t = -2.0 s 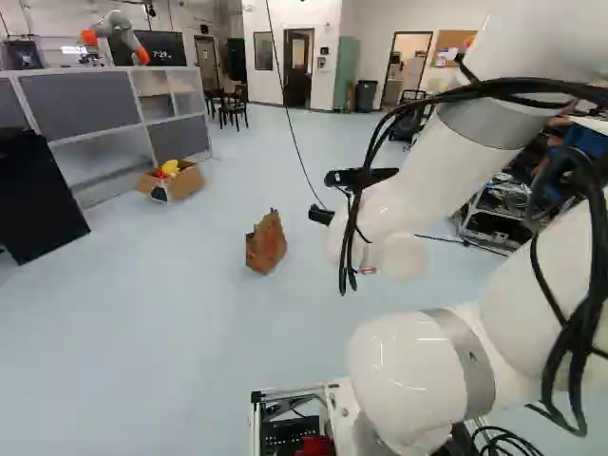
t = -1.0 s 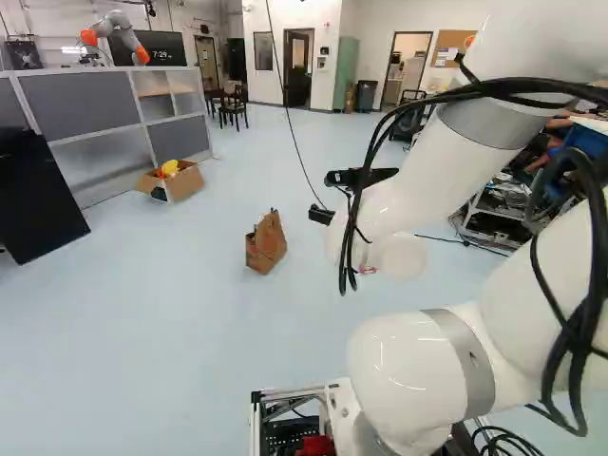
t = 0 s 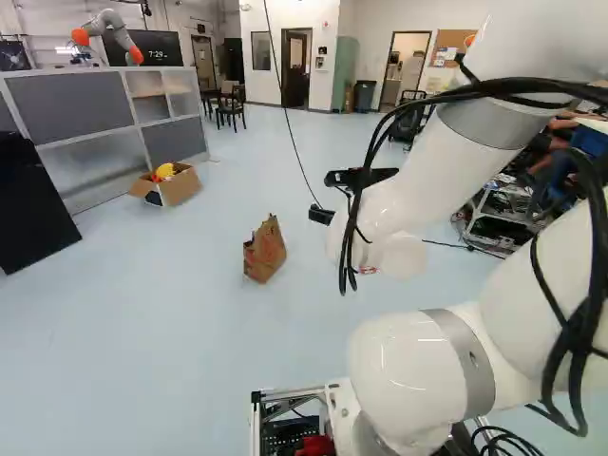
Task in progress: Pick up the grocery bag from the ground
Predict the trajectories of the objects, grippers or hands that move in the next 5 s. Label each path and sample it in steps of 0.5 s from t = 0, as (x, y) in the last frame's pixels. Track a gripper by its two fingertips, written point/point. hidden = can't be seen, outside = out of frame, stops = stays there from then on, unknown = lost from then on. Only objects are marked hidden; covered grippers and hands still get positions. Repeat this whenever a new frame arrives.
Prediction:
brown paper grocery bag: (264, 252) (262, 263) (261, 275) (269, 287) (293, 294) (300, 305) (302, 318) (304, 328) stops
black two-finger gripper: (312, 211)/(388, 209) (312, 211)/(388, 209) (312, 211)/(388, 209) (312, 211)/(388, 209) (312, 211)/(388, 209) (311, 209)/(386, 208) (311, 208)/(384, 206) (310, 206)/(381, 204) (307, 204)/(371, 202) (303, 214)/(360, 210) (298, 223)/(351, 219)

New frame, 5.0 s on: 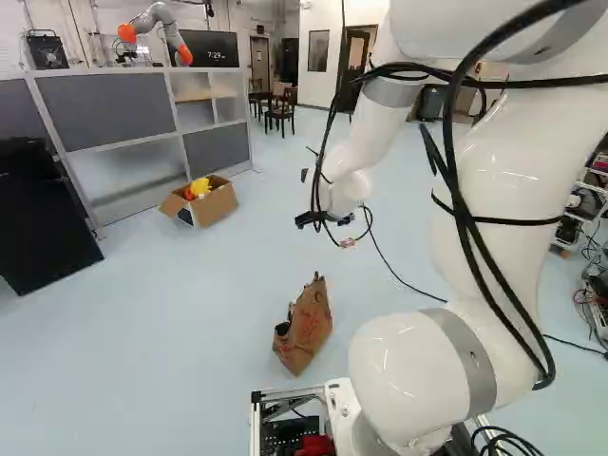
black two-finger gripper: (298, 223)/(351, 219) (294, 228)/(341, 223) (291, 234)/(336, 229) (291, 241)/(333, 237) (291, 248)/(331, 245) (291, 254)/(329, 253) (290, 259)/(328, 260) (290, 262)/(327, 267) (291, 267)/(326, 275) (291, 272)/(325, 283) (292, 277)/(325, 289)

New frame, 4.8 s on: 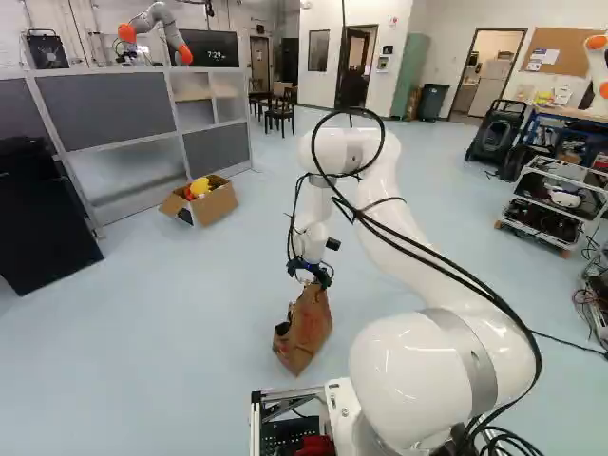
brown paper grocery bag: (304, 328) (304, 328) (304, 328) (304, 328) (304, 330) (302, 334) (302, 331) (303, 328) (303, 325) (303, 319) (304, 314)
black two-finger gripper: (292, 276)/(325, 287) (292, 280)/(324, 293) (292, 287)/(323, 299) (292, 292)/(322, 304) (295, 298)/(320, 307) (305, 304)/(310, 306) (306, 299)/(310, 301) (306, 295)/(311, 296) (307, 289)/(312, 291) (307, 284)/(312, 286) (309, 279)/(314, 281)

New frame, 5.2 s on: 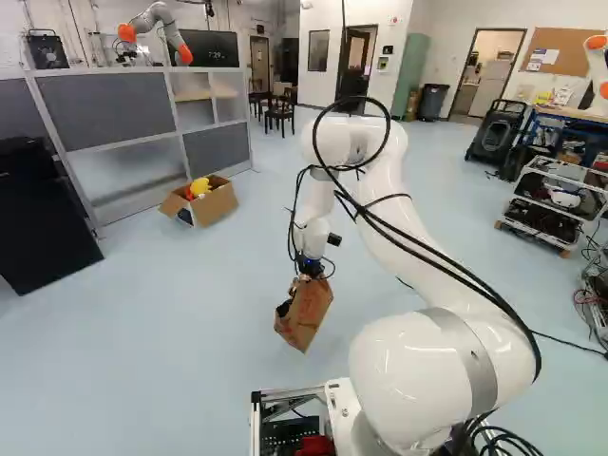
brown paper grocery bag: (304, 313) (304, 307) (305, 303) (306, 300) (307, 301) (308, 304) (308, 299) (309, 288) (314, 271) (319, 249) (327, 239)
black two-finger gripper: (310, 276)/(314, 278) (311, 271)/(315, 273) (313, 266)/(317, 268) (314, 263)/(319, 265) (316, 264)/(321, 266) (317, 266)/(321, 268) (318, 262)/(323, 264) (319, 254)/(324, 256) (321, 238)/(326, 239) (329, 215)/(334, 215) (337, 206)/(342, 206)

